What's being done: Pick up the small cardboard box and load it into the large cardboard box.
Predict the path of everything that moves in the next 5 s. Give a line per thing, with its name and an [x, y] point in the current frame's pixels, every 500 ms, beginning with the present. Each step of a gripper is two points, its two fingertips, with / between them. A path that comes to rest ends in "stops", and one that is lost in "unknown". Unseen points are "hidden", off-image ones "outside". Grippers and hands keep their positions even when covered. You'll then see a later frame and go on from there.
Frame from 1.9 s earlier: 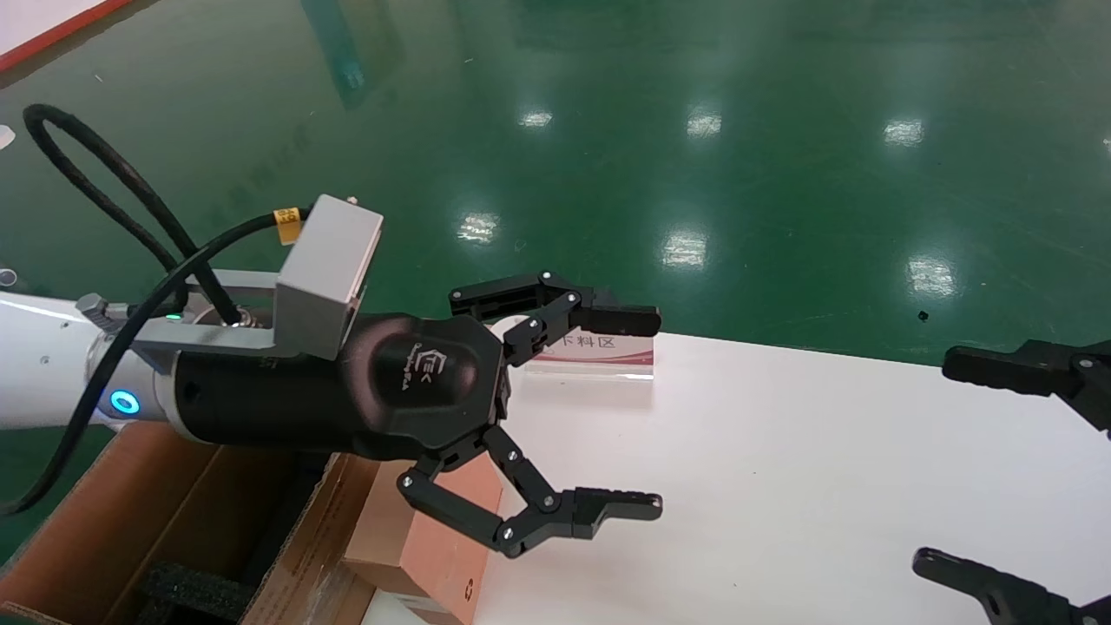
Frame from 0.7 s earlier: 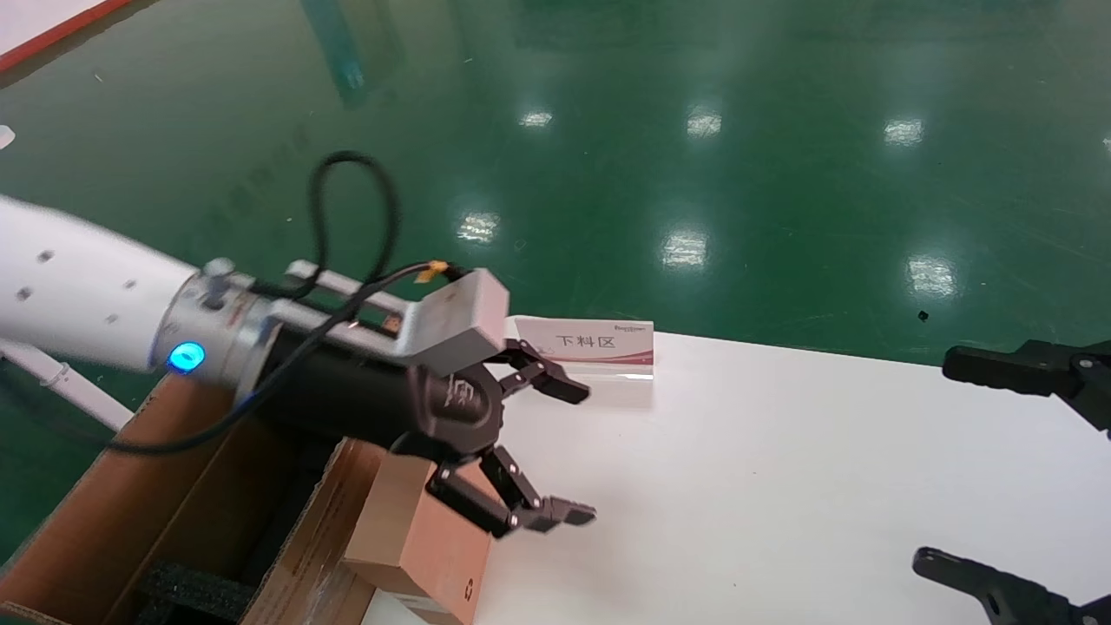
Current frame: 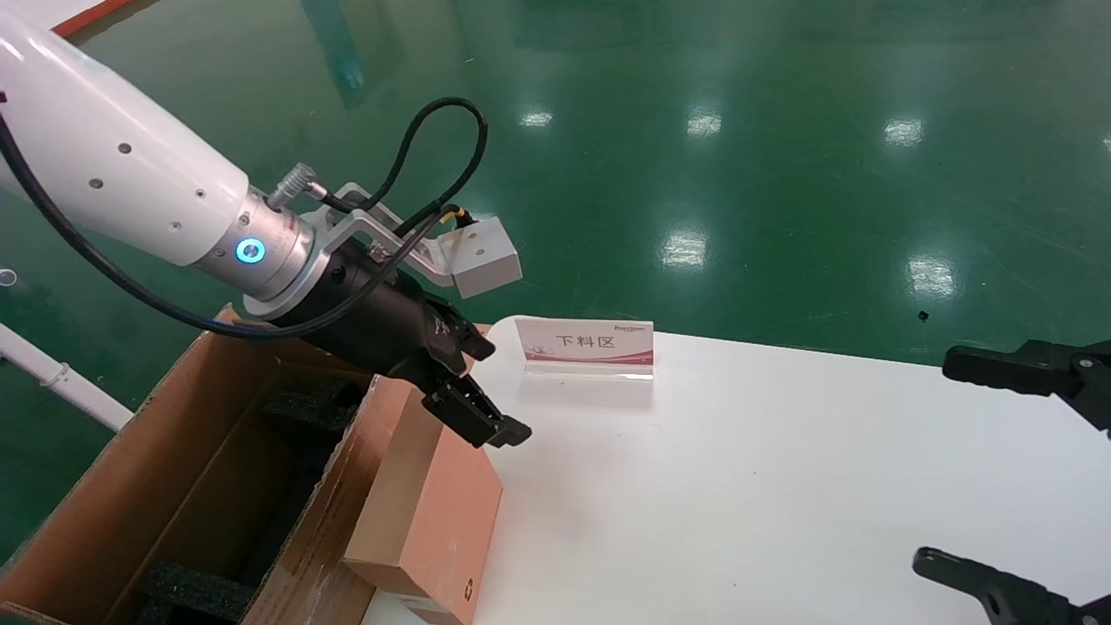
robot's left gripper: [527, 444]/[509, 370] [487, 453]/[461, 384] [463, 527]/[434, 455] [414, 546]/[382, 473] [396, 551]/[358, 480] [400, 553]/[363, 484] [414, 547]/[377, 481] [427, 545]/[391, 482] [415, 553]/[381, 491] stops

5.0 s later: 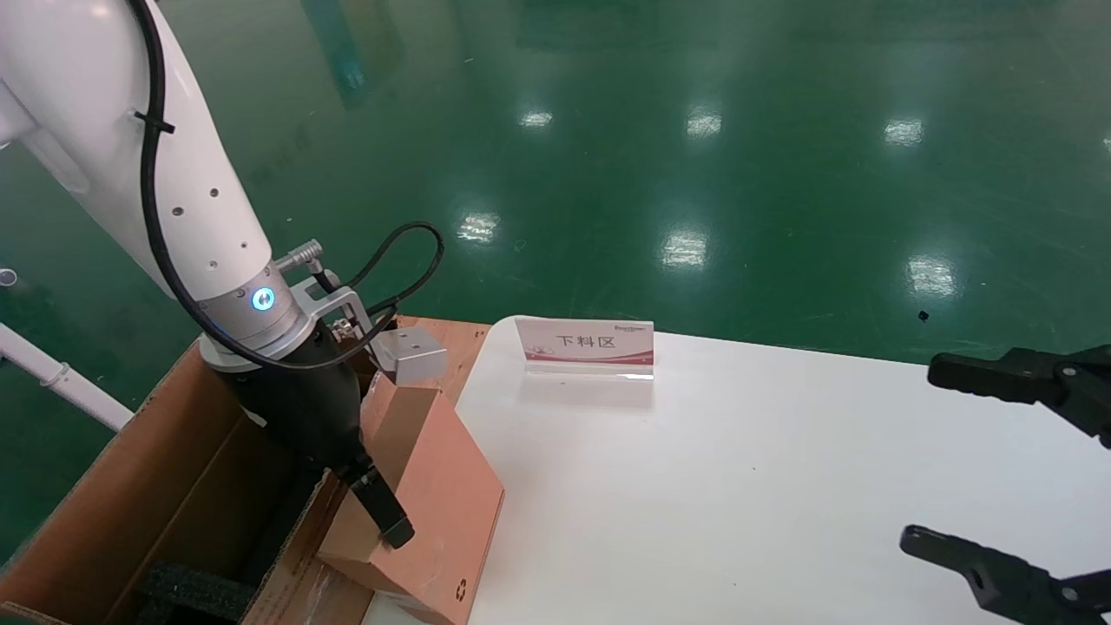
small cardboard box: [415, 507] [391, 374] [367, 241] [229, 226] [132, 403] [139, 439] [136, 457] [140, 457] [145, 454] [149, 451] [156, 453]
robot's left gripper: [411, 553]/[381, 497] [413, 532]/[394, 498] [402, 338]/[387, 317] [229, 275]/[210, 253] [111, 412]/[92, 392] [131, 457]/[110, 442] [133, 479]/[111, 464] [138, 483]/[116, 469] [141, 475]/[119, 462] [146, 467]/[124, 454] [147, 466]/[128, 455]
robot's right gripper: [1052, 574]/[1068, 404] [1029, 533]/[1041, 423] [1017, 490]/[1022, 453] [1017, 476]/[1019, 466] [1017, 487]/[1021, 456] [1027, 529]/[1039, 426] [1052, 573]/[1067, 404] [1063, 588]/[1078, 398] stops

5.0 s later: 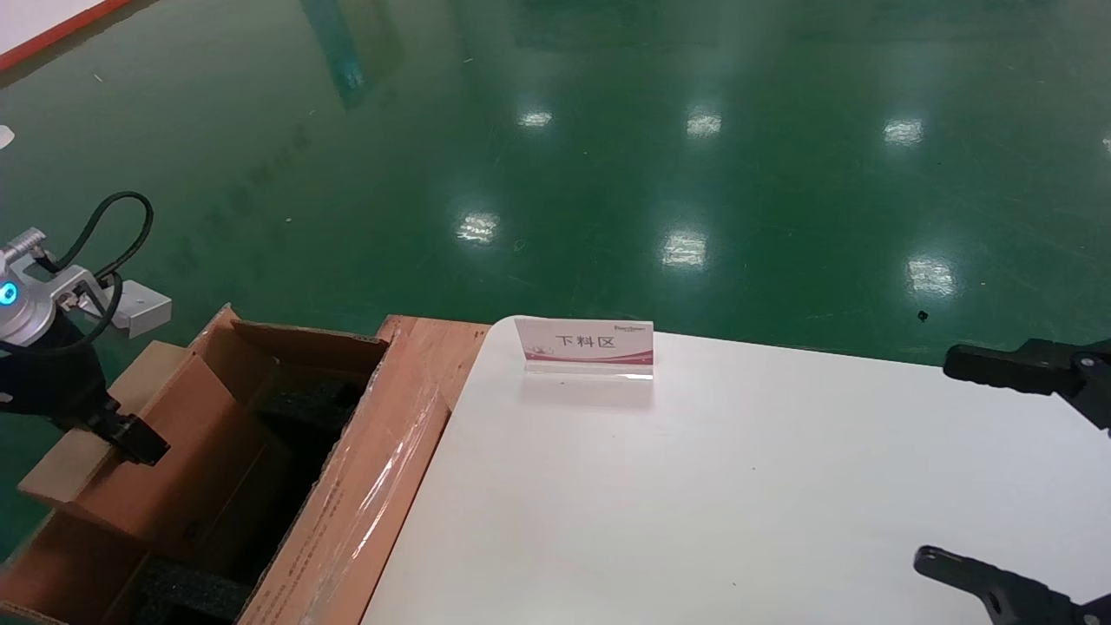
small cardboard box: [156, 453] [163, 462] [156, 470] [172, 474] [249, 513] stops
robot's left gripper: [147, 466]/[128, 455] [152, 480]/[134, 469] [145, 491]/[127, 481] [146, 493]/[122, 480] [167, 485]/[124, 460] [309, 379]/[269, 334] [421, 336]/[388, 277] [544, 415]/[523, 345] [667, 503]/[655, 410] [733, 548]/[731, 421] [685, 535]/[692, 372]

